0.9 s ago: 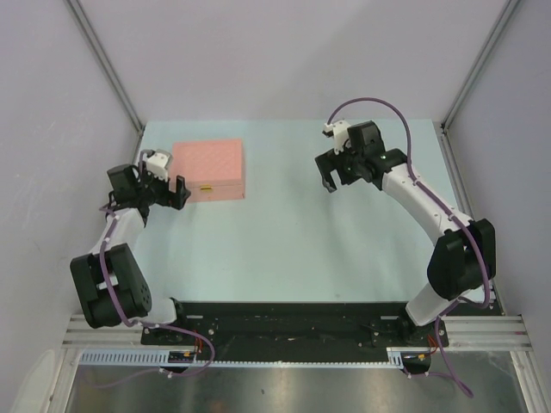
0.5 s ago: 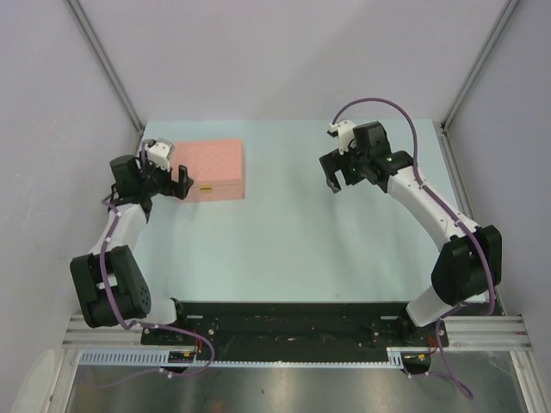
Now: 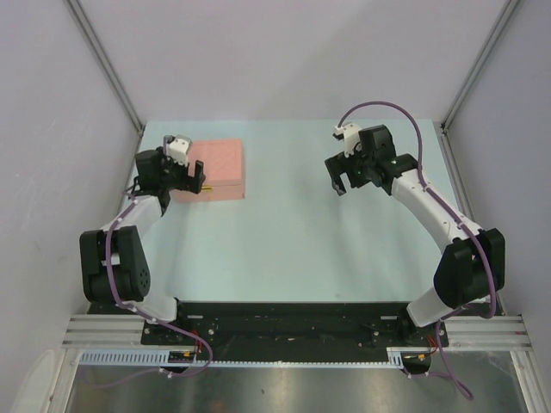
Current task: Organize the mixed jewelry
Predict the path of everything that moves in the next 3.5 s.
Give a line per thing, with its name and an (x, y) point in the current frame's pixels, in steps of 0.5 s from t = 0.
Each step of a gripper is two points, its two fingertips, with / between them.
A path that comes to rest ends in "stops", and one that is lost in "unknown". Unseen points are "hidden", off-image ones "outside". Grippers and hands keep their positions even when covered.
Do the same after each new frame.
robot's left gripper: (179, 167)/(204, 176) (179, 165)/(204, 174) (180, 166)/(206, 176) (181, 171)/(207, 181) (182, 186)/(207, 197) (177, 167)/(205, 177) (173, 145)/(204, 154) (175, 139)/(206, 147)
robot's right gripper: (334, 186)/(359, 172) (338, 185)/(363, 171) (341, 185)/(366, 172) (341, 185)/(367, 171) (349, 179)/(375, 166) (359, 171)/(388, 160) (371, 160)/(403, 151) (374, 153)/(408, 145)

